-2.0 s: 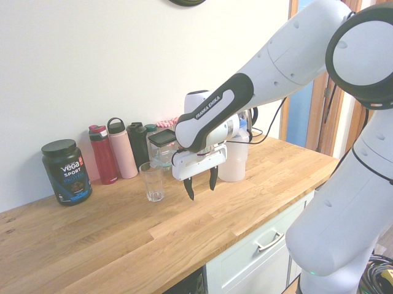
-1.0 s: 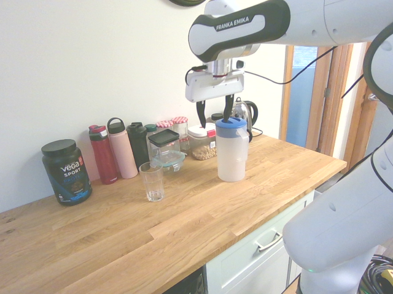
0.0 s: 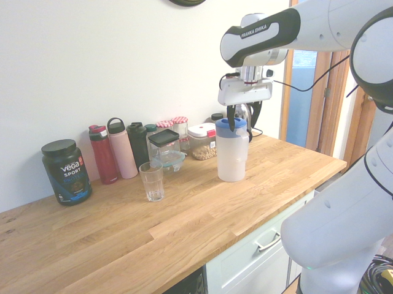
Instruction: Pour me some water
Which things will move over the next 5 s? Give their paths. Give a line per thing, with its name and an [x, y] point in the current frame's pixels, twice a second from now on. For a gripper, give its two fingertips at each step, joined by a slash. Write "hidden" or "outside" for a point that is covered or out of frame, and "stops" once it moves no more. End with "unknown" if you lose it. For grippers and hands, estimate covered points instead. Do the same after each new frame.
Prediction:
translucent pitcher with blue lid: [232, 150] [232, 150] [232, 150] [232, 150] [230, 149] [227, 147] [211, 134] [185, 140] [177, 150] [184, 152] [191, 153]
robot gripper with black fingers: [232, 132]/[252, 128] [230, 143]/[249, 138] [231, 145]/[249, 139] [235, 146]/[247, 140] [237, 145]/[243, 141] [236, 142]/[241, 138] [224, 125]/[228, 122] [203, 128]/[205, 124] [189, 135]/[191, 130] [193, 135]/[194, 130] [195, 134]/[196, 129]

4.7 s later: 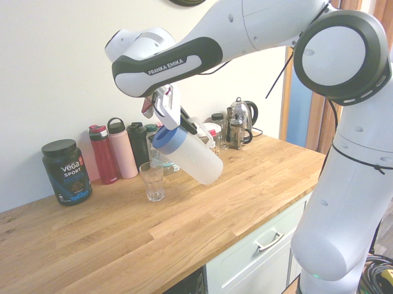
translucent pitcher with blue lid: [188, 153] [192, 154] [195, 155] [194, 157] [192, 156] [188, 154] [183, 148] [180, 129] [194, 126] [208, 130] [223, 136]
robot gripper with black fingers: [195, 134]/[196, 129] [195, 134]/[196, 129] [195, 134]/[195, 129] [193, 136]/[192, 131] [191, 136]/[190, 131] [187, 134]/[187, 129] [183, 128]/[183, 124] [187, 110]/[190, 106] [208, 113]/[212, 110] [220, 123]/[224, 120] [233, 132]/[237, 128]

